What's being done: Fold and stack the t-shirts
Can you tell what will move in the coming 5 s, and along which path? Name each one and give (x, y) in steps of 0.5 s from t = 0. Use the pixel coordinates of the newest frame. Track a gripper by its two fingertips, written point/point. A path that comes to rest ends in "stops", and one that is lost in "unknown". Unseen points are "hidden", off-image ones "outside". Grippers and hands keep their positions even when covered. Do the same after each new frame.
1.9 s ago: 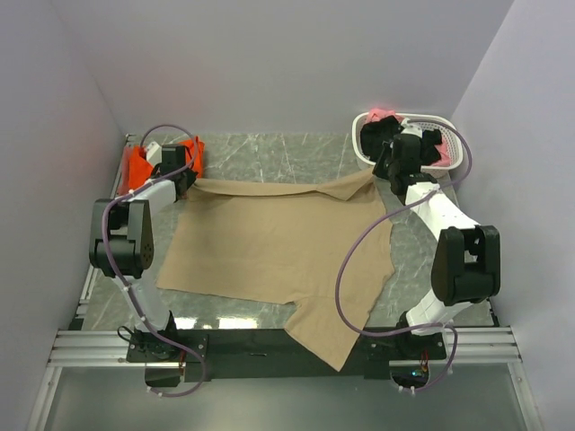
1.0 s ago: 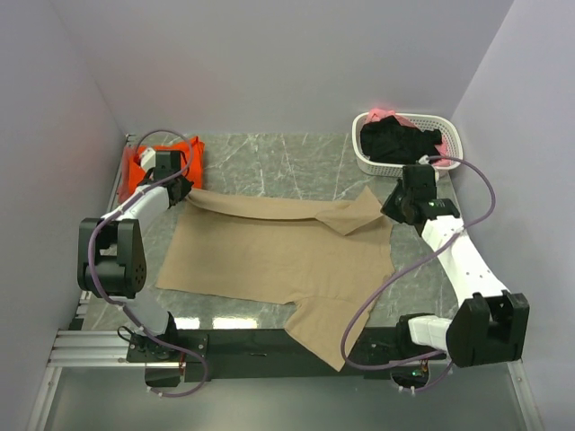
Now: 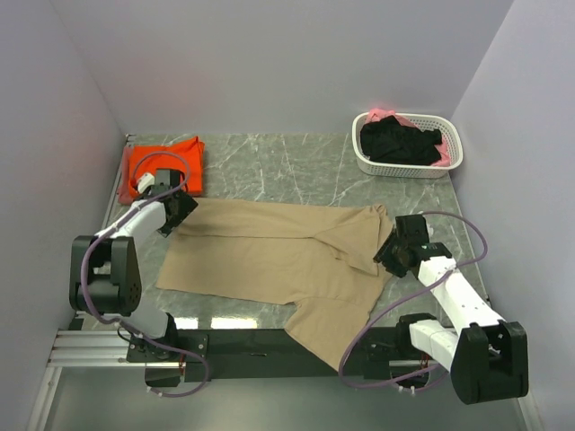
robot's left gripper: (170, 229)/(189, 210) (164, 216)/(185, 193) (169, 240)/(189, 215) (170, 240)/(189, 216) (170, 240)/(189, 215) (170, 240)/(189, 216) (170, 240)/(189, 216) (173, 238)/(192, 214) (189, 221)/(209, 200) (194, 214)/(213, 195) (191, 214)/(209, 194)
robot's right gripper: (375, 260)/(386, 268) (333, 243)/(355, 244) (320, 260)/(336, 257) (330, 258)/(340, 257) (335, 256)/(335, 256) (326, 258)/(326, 258) (317, 261)/(317, 261) (329, 240)/(343, 242) (368, 220)/(379, 224) (379, 215)/(379, 215) (386, 224)/(386, 224)

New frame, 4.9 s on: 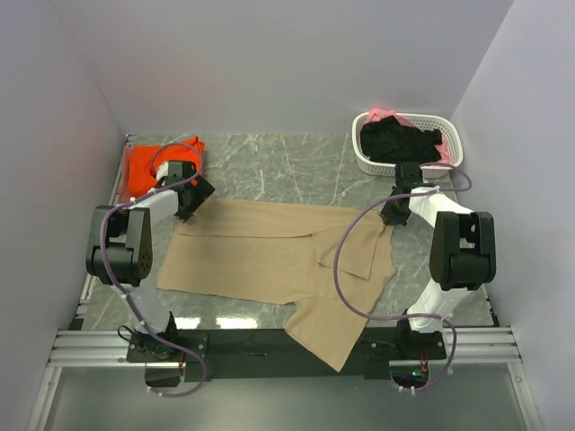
robot's left gripper: (191, 214)/(210, 194) (190, 214)/(209, 194) (190, 215)/(209, 195) (191, 218)/(210, 198) (195, 217)/(214, 197) (177, 230)/(195, 205) (176, 299)/(190, 269) (183, 313)/(193, 287) (183, 311)/(190, 293) (185, 303)/(189, 294) (189, 293)/(189, 293)
robot's right gripper: (386, 223)/(386, 223) (383, 209)/(401, 220) (349, 217)/(372, 227) (358, 213)/(379, 222) (362, 209)/(383, 217) (357, 197)/(381, 205) (354, 223)/(377, 231) (355, 221)/(378, 229) (355, 222)/(378, 229) (355, 230)/(378, 237) (335, 253)/(358, 253)

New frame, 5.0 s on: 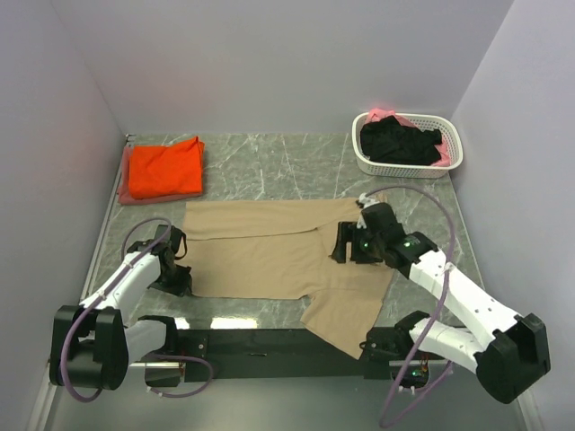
tan t-shirt: (296, 259) (296, 259) (296, 259) (296, 258) (295, 254) (293, 248) (291, 239) (288, 235) stops
robot's left gripper: (189, 293)/(189, 293) (187, 283)/(187, 283) (187, 281)/(187, 281) (187, 282)/(187, 282) (187, 280)/(187, 280) (188, 270)/(188, 270) (189, 250)/(189, 250) (190, 241)/(190, 241) (192, 240)/(193, 239) (182, 242)/(195, 218) (182, 229)/(200, 204)
robot's right gripper: (332, 257)/(355, 256) (313, 330)/(332, 315) (328, 347)/(342, 333) (340, 341)/(340, 341) (349, 309)/(349, 309) (350, 272)/(350, 272) (353, 238)/(353, 238) (355, 220)/(355, 220) (353, 210)/(353, 210) (345, 207)/(358, 203) (339, 220)/(364, 221)

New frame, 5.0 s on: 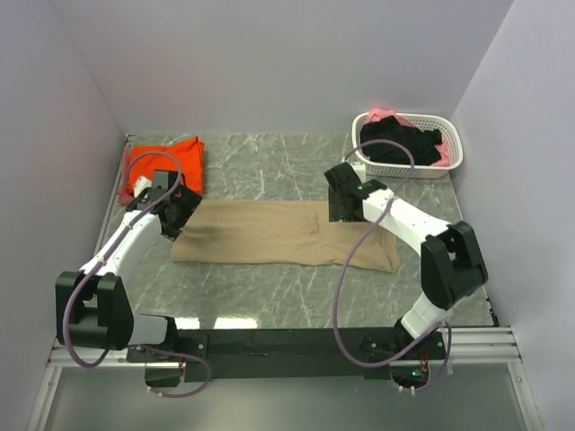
tan t-shirt: (287, 233) (287, 233) (256, 223) (245, 220) (245, 220) (242, 222) (250, 222) (264, 231) (275, 233) stops
robot's left gripper: (181, 230)/(198, 204) (194, 239)/(215, 219) (177, 276)/(198, 253) (185, 293)/(204, 267) (184, 280)/(203, 254) (203, 271)/(226, 250) (221, 281)/(244, 263) (272, 295)/(298, 280) (307, 295)/(336, 285) (270, 279)/(300, 268) (214, 313)/(240, 297)
robot's right gripper: (340, 218)/(365, 218) (329, 231)/(352, 235) (287, 204)/(307, 204) (270, 186)/(287, 183) (281, 165)/(302, 160) (268, 205)/(290, 206) (280, 192)/(301, 196) (289, 172)/(309, 178) (286, 165)/(305, 172) (293, 158)/(314, 162) (309, 238)/(335, 239)

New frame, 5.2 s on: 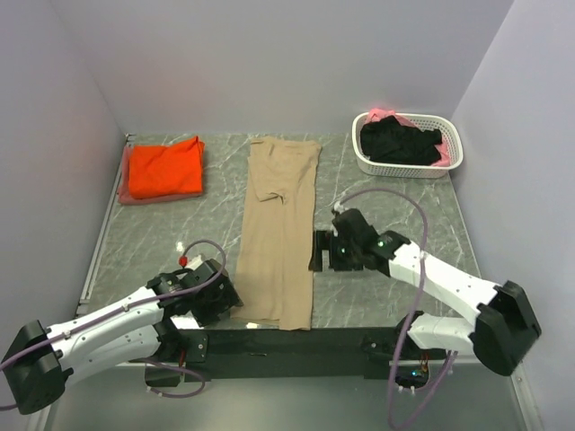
tan t-shirt: (278, 233) (278, 233) (278, 233) (277, 232) (278, 224) (279, 209) (279, 202) (279, 198) stops
robot's left gripper: (218, 318)/(241, 303) (235, 318)/(239, 315) (239, 316)/(239, 316) (240, 316)/(240, 316) (250, 285)/(250, 285) (252, 236)/(252, 236) (251, 216)/(251, 216) (253, 208)/(253, 208) (253, 206)/(253, 206) (240, 208)/(263, 193) (231, 231)/(254, 216)
robot's right gripper: (310, 268)/(336, 267) (300, 316)/(324, 315) (299, 328)/(312, 328) (308, 325)/(308, 325) (306, 286)/(306, 286) (306, 244)/(306, 244) (308, 221)/(308, 221) (309, 210)/(309, 210) (308, 207)/(308, 207) (297, 204)/(314, 205) (303, 223)/(321, 226)

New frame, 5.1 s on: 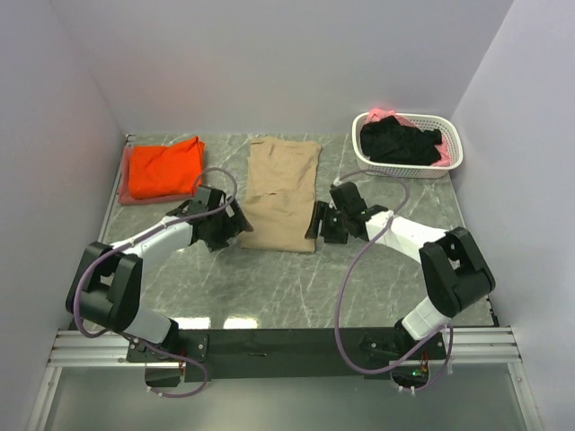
tan t-shirt: (279, 196) (279, 196) (279, 196) (277, 206) (274, 231) (274, 227) (276, 211) (276, 207) (276, 203) stops
robot's left gripper: (229, 244)/(252, 229) (235, 252)/(248, 242) (245, 245)/(246, 244) (241, 259)/(241, 259) (238, 287)/(238, 287) (237, 266)/(237, 266) (236, 213)/(236, 213) (239, 188)/(239, 188) (245, 180)/(245, 180) (229, 177)/(253, 163) (227, 193)/(252, 182)
robot's right gripper: (306, 236)/(323, 240) (308, 249)/(320, 253) (307, 251)/(313, 253) (311, 263)/(311, 263) (308, 295)/(308, 295) (313, 262)/(313, 262) (318, 214)/(318, 214) (316, 189)/(316, 189) (312, 176)/(312, 176) (302, 164)/(320, 169) (301, 185)/(320, 190)

